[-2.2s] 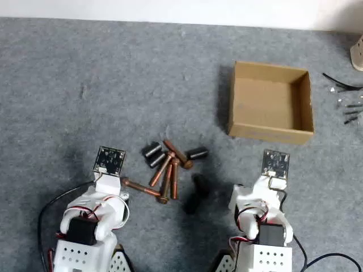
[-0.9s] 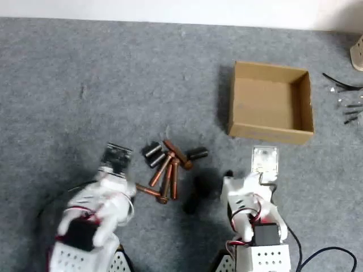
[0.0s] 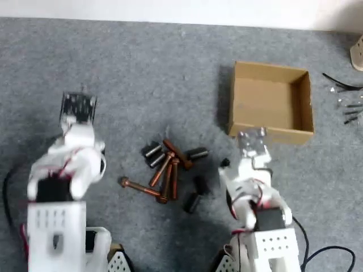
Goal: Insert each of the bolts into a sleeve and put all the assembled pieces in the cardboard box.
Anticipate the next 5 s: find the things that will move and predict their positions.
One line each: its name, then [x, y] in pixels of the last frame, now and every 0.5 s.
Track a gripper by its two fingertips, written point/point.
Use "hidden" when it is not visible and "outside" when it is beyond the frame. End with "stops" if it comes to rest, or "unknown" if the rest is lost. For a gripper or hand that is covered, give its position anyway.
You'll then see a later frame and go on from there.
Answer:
black sleeve: [197, 154] [197, 154] hidden hidden hidden hidden hidden hidden hidden hidden [220, 154]
copper bolt: [178, 154] [178, 154] [178, 154] [178, 154] [179, 151] [180, 152] [181, 154] [182, 154] [184, 155] stops
left gripper: [83, 142]/[92, 142] [102, 134]/[111, 135] [109, 142]/[117, 142] [108, 142]/[117, 142] [108, 141]/[117, 142] [108, 141]/[117, 142] [108, 141]/[117, 142] [108, 141]/[117, 142] [108, 141]/[117, 142] [111, 142]/[120, 143] [123, 150]/[133, 152]
right gripper: [225, 162]/[248, 165] [206, 162]/[225, 154] [184, 169]/[197, 155] [188, 162]/[200, 147] [193, 162]/[201, 145] [193, 160]/[200, 146] [193, 159]/[200, 147] [195, 157]/[202, 147] [198, 154]/[205, 145] [206, 156]/[215, 149] [216, 153]/[225, 148]

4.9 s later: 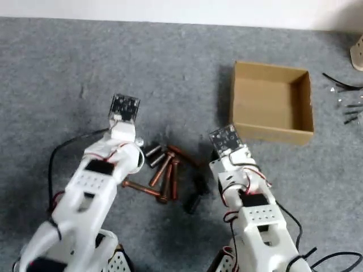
copper bolt: [140, 187] [140, 187] [140, 187] [140, 187] [140, 187] [139, 187] [137, 188] [132, 189] [122, 185] [113, 172] [117, 148]
left gripper: [123, 147]/[132, 150] [126, 159]/[137, 159] [129, 173]/[146, 167] [125, 181]/[142, 170] [125, 190]/[142, 177] [125, 191]/[139, 179] [126, 183]/[134, 178] [124, 182]/[131, 178] [114, 179]/[122, 175] [104, 168]/[112, 164] [108, 143]/[118, 139]

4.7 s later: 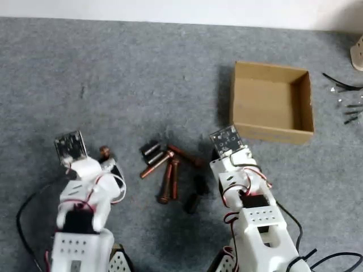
black sleeve: [220, 154] [222, 149] [213, 147] [192, 150] [183, 152] [181, 153] [180, 154] [182, 154] stops
copper bolt: [112, 164] [121, 137] [126, 120] [129, 118] [139, 120] [150, 127] [162, 134] [165, 137] [169, 141] [175, 146] [181, 150]
left gripper: [103, 158]/[112, 155] [112, 132]/[122, 128] [118, 116]/[128, 110] [120, 114]/[130, 107] [129, 116]/[139, 109] [140, 123]/[150, 116] [153, 130]/[164, 124] [156, 132]/[166, 127] [157, 134]/[169, 129] [153, 133]/[173, 128] [149, 132]/[176, 127]
right gripper: [216, 153]/[225, 148] [216, 147]/[226, 143] [206, 145]/[216, 140] [183, 148]/[193, 141] [174, 151]/[183, 142] [172, 152]/[182, 143] [171, 153]/[180, 144] [172, 153]/[182, 144] stops

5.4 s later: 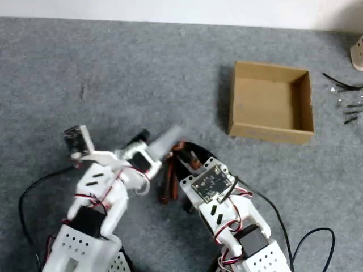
black sleeve: [184, 154] [199, 150] [213, 146] [227, 142] hidden hidden hidden hidden [254, 109] stops
copper bolt: [185, 154] [199, 150] [213, 146] [227, 142] [239, 125] [251, 108] [255, 103] [254, 107] [253, 110] stops
left gripper: [146, 131]/[179, 127] [136, 131]/[160, 129] [126, 131]/[141, 131] [116, 130]/[121, 133] stops
right gripper: [174, 152]/[184, 143] [189, 147]/[200, 140] [204, 142]/[215, 136] [219, 138]/[231, 133] [233, 123]/[244, 122] [246, 108]/[257, 110] [237, 114]/[252, 115] [212, 134]/[233, 131] [192, 153]/[218, 146] [192, 166]/[213, 158] [192, 179]/[209, 169]

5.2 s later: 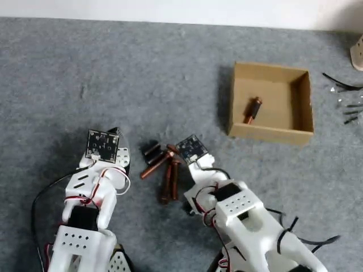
copper bolt: [158, 164] [158, 164] [158, 164] [158, 164] [158, 164] hidden [158, 164] [158, 165] [157, 165] hidden [132, 137]
black sleeve: hidden hidden [204, 179] [206, 177] [208, 175] [208, 175] [208, 175] [208, 175] [208, 175] [207, 173] [205, 171]
left gripper: [117, 128]/[123, 130] [117, 128]/[123, 130] [126, 141]/[134, 144] [140, 150]/[150, 158] [152, 155]/[162, 166] [157, 155]/[167, 167] [160, 155]/[167, 165] [161, 155]/[166, 163] [158, 155]/[164, 161] [147, 151]/[153, 156] [135, 139]/[142, 142]
right gripper: [192, 184]/[208, 174] [196, 185]/[206, 180] [199, 178]/[209, 173] [202, 176]/[212, 171] [203, 175]/[213, 170] [203, 175]/[213, 170] [203, 175]/[213, 170] [203, 175]/[213, 170] [203, 175]/[213, 170] [202, 173]/[212, 168] [200, 170]/[210, 165]

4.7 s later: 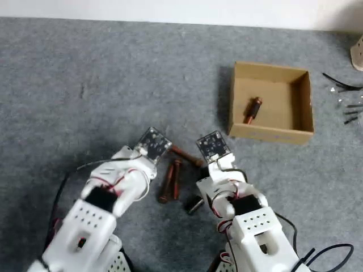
copper bolt: hidden [132, 137] [126, 122] [144, 141] [147, 150] [147, 150] [147, 150] hidden hidden hidden hidden
copper bolt: [185, 156] [185, 156] [185, 156] [185, 156] [185, 156] [185, 156] [185, 156] [186, 156] [187, 155] [192, 154] [200, 151]
black sleeve: [207, 173] [204, 170] [201, 154] [191, 157] [195, 155] [199, 154] [199, 154] [200, 153] [203, 152] stops
black sleeve: hidden [147, 144] [147, 144] [146, 139] [145, 135] [145, 135] hidden hidden hidden hidden hidden
black sleeve: hidden [151, 153] [151, 153] [156, 156] [159, 158] [159, 158] [159, 158] [159, 156] [161, 153] [164, 149] [169, 143]
left gripper: [142, 150]/[149, 154] [130, 133]/[138, 134] [123, 117]/[132, 118] [128, 114]/[136, 116] [129, 126]/[136, 127] [132, 141]/[145, 147] [137, 146]/[152, 157] [138, 146]/[151, 156] [137, 146]/[149, 156] [133, 143]/[142, 152] [126, 139]/[132, 148]
right gripper: [202, 172]/[212, 167] [198, 169]/[208, 163] [193, 152]/[204, 146] [183, 156]/[194, 149] [187, 154]/[199, 148] [191, 153]/[202, 146] [191, 153]/[202, 146] [192, 152]/[204, 146] [195, 151]/[206, 145] stops

